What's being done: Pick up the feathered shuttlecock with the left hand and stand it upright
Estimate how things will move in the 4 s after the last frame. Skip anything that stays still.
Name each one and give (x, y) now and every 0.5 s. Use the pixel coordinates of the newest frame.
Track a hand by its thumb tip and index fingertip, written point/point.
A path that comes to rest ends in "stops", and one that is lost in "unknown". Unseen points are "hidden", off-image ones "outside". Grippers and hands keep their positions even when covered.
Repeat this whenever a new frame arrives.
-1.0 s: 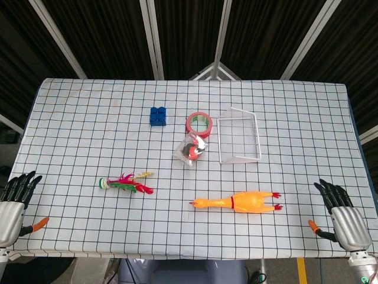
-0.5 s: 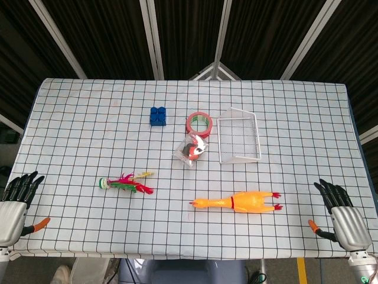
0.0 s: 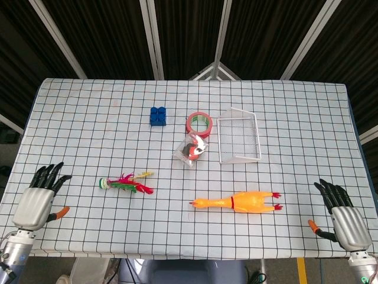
colorful feathered shuttlecock: (125, 184) (125, 184) (125, 184) (125, 184) (124, 188) (121, 179) (126, 175) (116, 178) (110, 179)
left hand: (69, 208)/(71, 176) (105, 196)/(108, 182) (129, 191)/(131, 183) (130, 191)/(131, 186) (128, 186)/(129, 184) (121, 181)/(121, 178) (117, 177)/(116, 175) (116, 182)/(115, 177) (102, 191)/(95, 151)

